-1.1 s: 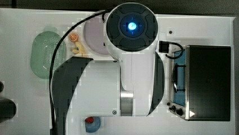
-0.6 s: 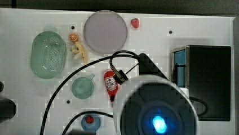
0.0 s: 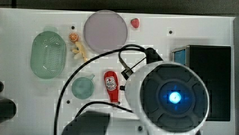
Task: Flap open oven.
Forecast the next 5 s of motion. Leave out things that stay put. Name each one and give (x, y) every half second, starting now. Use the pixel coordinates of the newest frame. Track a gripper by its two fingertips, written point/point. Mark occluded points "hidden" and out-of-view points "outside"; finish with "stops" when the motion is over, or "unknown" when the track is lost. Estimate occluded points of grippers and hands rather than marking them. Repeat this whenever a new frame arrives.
blue oven door with black handle: (180, 78) (180, 78) (180, 78) (180, 78) (180, 78) (180, 78) (179, 78) (171, 77) (162, 77) (159, 76) (158, 76)
gripper: (140, 92)/(134, 85) (157, 89)/(151, 83) (184, 80)/(177, 77) (188, 82)/(182, 81) (187, 85)/(182, 84) (185, 83)/(178, 82) (183, 81)/(177, 81) (169, 77)/(163, 78) (152, 76)/(147, 77) (144, 79)/(140, 79) (138, 73)/(133, 71)

